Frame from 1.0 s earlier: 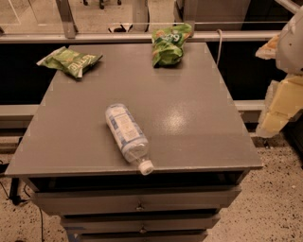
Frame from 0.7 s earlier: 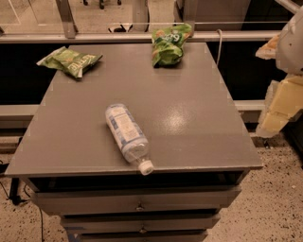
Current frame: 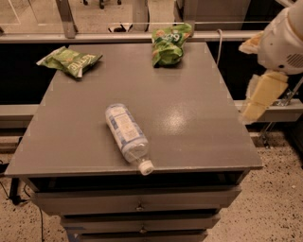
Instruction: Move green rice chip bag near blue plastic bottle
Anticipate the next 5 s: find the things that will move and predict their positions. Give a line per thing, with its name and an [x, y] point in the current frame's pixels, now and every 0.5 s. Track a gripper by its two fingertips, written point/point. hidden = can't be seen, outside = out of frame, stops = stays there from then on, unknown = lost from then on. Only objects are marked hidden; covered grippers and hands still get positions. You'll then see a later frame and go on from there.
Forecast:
green rice chip bag: [170, 45] [170, 45] [170, 45] [170, 45] [170, 45] [170, 45] [170, 45] [171, 45] [172, 45] [174, 48] [177, 52]
robot gripper: [242, 121]/[240, 48] [208, 98]/[214, 37] [198, 92]/[208, 34] [193, 89]/[207, 34] [180, 80]/[196, 32] [166, 71]/[186, 30] [160, 66]/[181, 31] [163, 60]/[180, 36] [168, 52]/[176, 41] [170, 53]/[178, 44] [172, 55]/[179, 47]

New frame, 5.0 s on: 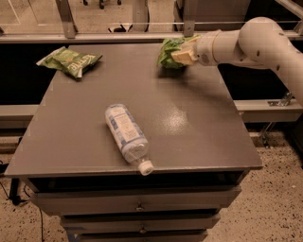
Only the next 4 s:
green rice chip bag: [177, 52] [168, 59] [161, 69] [154, 82] [146, 95] [146, 99] [147, 104] [147, 106] [148, 106]
robot gripper: [172, 55]/[179, 47] [169, 63]/[176, 53] [168, 74]/[173, 63] [169, 88]/[171, 76] [169, 102]/[168, 88] [172, 108]/[166, 89] [174, 114]/[163, 91] [183, 119]/[166, 83] [206, 123]/[178, 59]

